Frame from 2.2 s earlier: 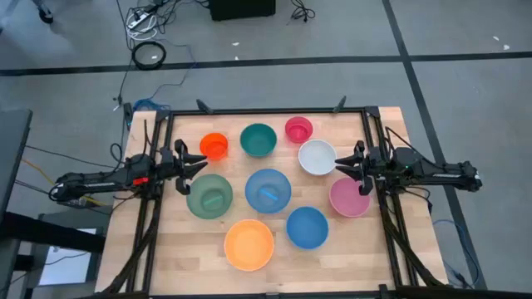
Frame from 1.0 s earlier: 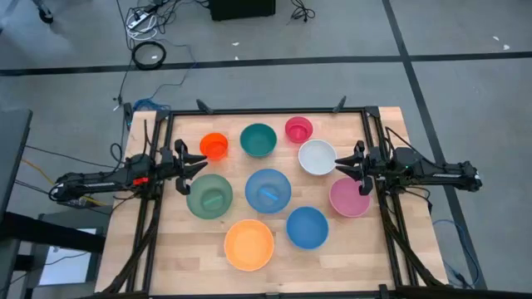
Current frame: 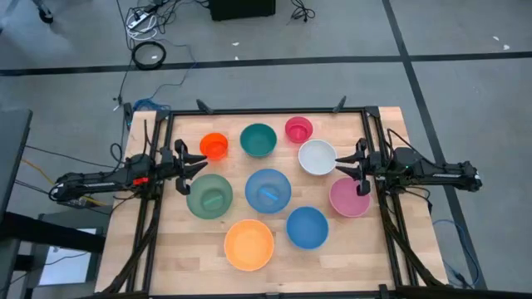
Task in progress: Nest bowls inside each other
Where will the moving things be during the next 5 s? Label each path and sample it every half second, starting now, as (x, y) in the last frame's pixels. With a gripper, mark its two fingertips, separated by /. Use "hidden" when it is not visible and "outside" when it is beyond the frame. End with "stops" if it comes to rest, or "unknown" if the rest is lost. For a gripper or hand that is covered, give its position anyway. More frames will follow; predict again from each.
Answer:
robot's left gripper: (207, 158)/(208, 163) (207, 158)/(207, 163) (202, 153)/(202, 159) (200, 151)/(200, 156) (208, 153)/(209, 157) (223, 160)/(225, 165) (205, 179)/(207, 188) (190, 172)/(192, 181) (196, 178)/(198, 187) (196, 179)/(199, 188) (201, 184)/(202, 185)
robot's right gripper: (336, 167)/(336, 161) (344, 156)/(344, 151) (346, 154)/(345, 149) (346, 154)/(346, 149) (338, 151)/(338, 146) (319, 152)/(320, 148) (311, 155)/(314, 144) (310, 159)/(312, 146) (310, 164)/(312, 151) stops

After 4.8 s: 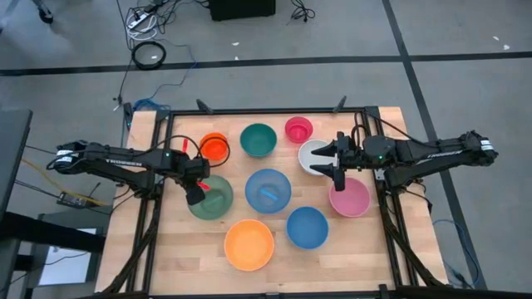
translucent green bowl: (210, 197) (225, 193) (240, 189) (255, 185) (259, 183) (262, 180) stops
translucent blue bowl: (268, 191) (268, 191) (268, 191) (268, 191) (266, 187) (265, 182) stops
solid blue bowl: (307, 228) (307, 228) (307, 228) (307, 228) (307, 228) (307, 228) (307, 228) (307, 228) (304, 224) (293, 207) (282, 190)
robot's left gripper: (197, 182)/(199, 187) (205, 182)/(205, 182) (227, 163)/(227, 163) (250, 163)/(250, 163) (256, 160)/(257, 164) (256, 163)/(258, 168) (240, 156)/(242, 162) (231, 162)/(233, 168) stops
robot's right gripper: (310, 167)/(311, 154) (310, 167)/(311, 154) (310, 167)/(312, 154) (311, 168)/(312, 155) (311, 169)/(311, 156) (311, 170)/(312, 157) (322, 202)/(324, 193) (319, 217)/(323, 208) (318, 219)/(321, 211) (316, 219)/(316, 219) (289, 186)/(289, 186)

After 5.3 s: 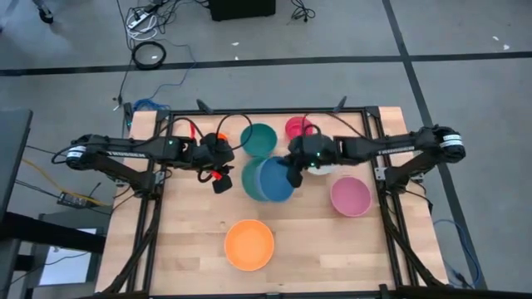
solid blue bowl: (275, 179) (266, 176) (267, 174) (267, 178) (266, 178) (266, 178) (265, 177) (265, 177) (267, 177) (280, 190) (298, 211)
robot's left gripper: (231, 160)/(233, 167) (227, 165)/(229, 171) (224, 170)/(226, 176) (224, 169)/(226, 176) (224, 169)/(226, 176) (224, 169)/(226, 175) (224, 169)/(226, 175) (224, 169)/(226, 175) (224, 169)/(226, 175) (222, 168)/(224, 175) (220, 182)/(221, 188)
robot's right gripper: (277, 162)/(277, 162) (267, 157)/(267, 157) (269, 157)/(269, 157) (268, 162)/(268, 161) (267, 162)/(268, 159) (267, 160)/(267, 160) (266, 160)/(266, 160) (266, 160)/(266, 160) (266, 160)/(266, 160) (278, 168)/(278, 168) (299, 195)/(299, 195)

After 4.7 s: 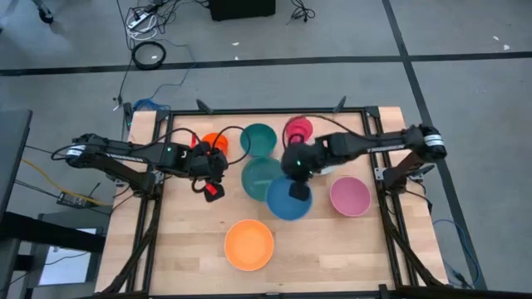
solid blue bowl: (288, 198) (305, 220) (308, 224) stops
large orange bowl: (249, 245) (249, 245) (249, 245) (249, 245) (249, 245) (249, 245) (255, 252) (257, 254) (257, 254) (257, 254) (249, 254)
robot's left gripper: (221, 170)/(223, 176) (221, 189)/(221, 196) (225, 204)/(225, 210) (230, 212)/(231, 219) (231, 219)/(231, 224) (232, 222)/(233, 228) (237, 228)/(238, 234) (236, 232)/(236, 237) (243, 233)/(243, 238) (244, 230)/(245, 236) (245, 233)/(245, 235)
robot's right gripper: (288, 179)/(288, 179) (305, 200)/(305, 200) (308, 207)/(308, 206) (308, 210)/(309, 205) (313, 192)/(315, 186) (318, 185)/(320, 179) (316, 187)/(318, 181) stops

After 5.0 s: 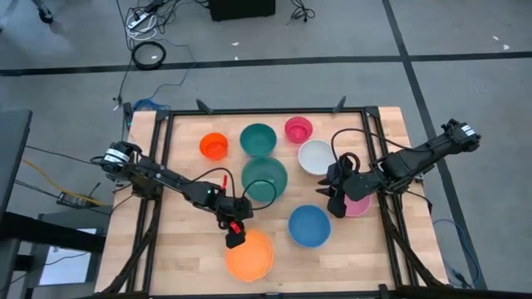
large orange bowl: (249, 254) (246, 252) (258, 202) (261, 174) (264, 175) (266, 177) (267, 180) stops
robot's left gripper: (245, 233)/(245, 235) (247, 229)/(247, 230) (257, 178)/(257, 179) (257, 150)/(257, 151) (261, 155)/(261, 155) (260, 156)/(261, 159) (263, 156)/(265, 161) (238, 153)/(239, 159) (209, 159)/(211, 165) (205, 168)/(207, 174) (205, 170)/(207, 175)
robot's right gripper: (317, 191)/(319, 185) (317, 191)/(319, 184) (317, 187)/(318, 181) (316, 184)/(318, 178) (316, 184)/(318, 178) (316, 185)/(318, 178) (316, 185)/(318, 179) (324, 202)/(326, 197) (318, 209)/(322, 201) (317, 213)/(321, 205) (318, 215)/(321, 208)

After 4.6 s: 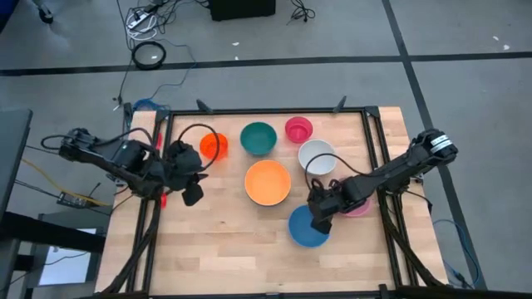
solid blue bowl: (309, 226) (305, 220) (300, 214) (289, 202) (276, 188) (269, 183) stops
robot's right gripper: (318, 215)/(321, 206) (319, 213)/(320, 209) (307, 201)/(307, 201) (280, 165)/(280, 165) (273, 166)/(273, 166) (274, 168)/(275, 165) (299, 146)/(302, 140) (325, 141)/(330, 137) (321, 148)/(326, 143) (322, 146)/(327, 142) (324, 152)/(325, 151)

